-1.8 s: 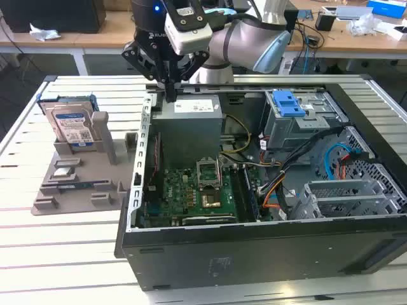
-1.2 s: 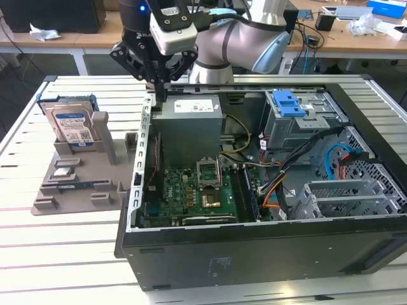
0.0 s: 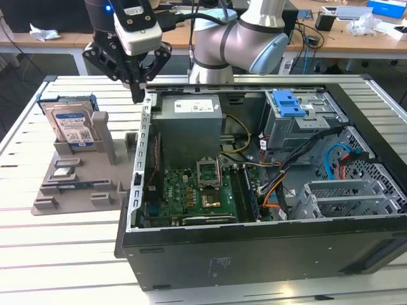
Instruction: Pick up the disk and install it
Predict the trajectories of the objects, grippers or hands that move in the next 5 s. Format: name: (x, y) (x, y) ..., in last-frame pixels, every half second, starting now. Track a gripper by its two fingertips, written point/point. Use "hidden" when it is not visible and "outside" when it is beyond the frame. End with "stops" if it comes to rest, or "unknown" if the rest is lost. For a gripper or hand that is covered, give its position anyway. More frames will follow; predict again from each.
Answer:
black robot gripper: (136, 103)/(141, 102) (130, 103)/(134, 102) (124, 104)/(128, 102) (119, 104)/(123, 102) (113, 104)/(117, 102) (107, 104)/(111, 102) (101, 104)/(106, 102) (96, 104)/(100, 102) (91, 104)/(95, 103) (86, 104)/(91, 103) (83, 104)/(88, 103)

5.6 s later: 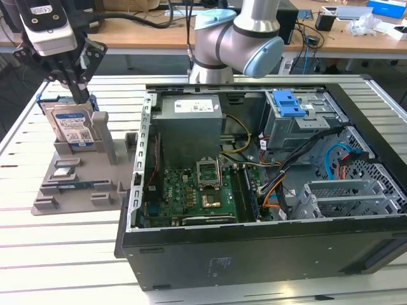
black robot gripper: (79, 104)/(84, 103) (74, 104)/(78, 103) (68, 104)/(73, 103) (63, 104)/(68, 103) (59, 104)/(64, 103) (56, 104)/(60, 103) (50, 104)/(55, 103) (46, 104)/(50, 103) (38, 104)/(43, 102) (34, 104)/(39, 102) (30, 103)/(34, 102)

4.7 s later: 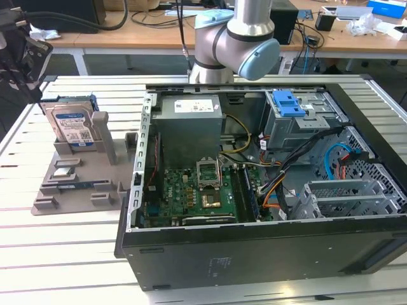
black robot gripper: (32, 104)/(37, 102) (28, 103)/(32, 101) (25, 102)/(30, 101) (25, 101)/(30, 99) (27, 98)/(32, 97) (31, 95)/(35, 94) stops

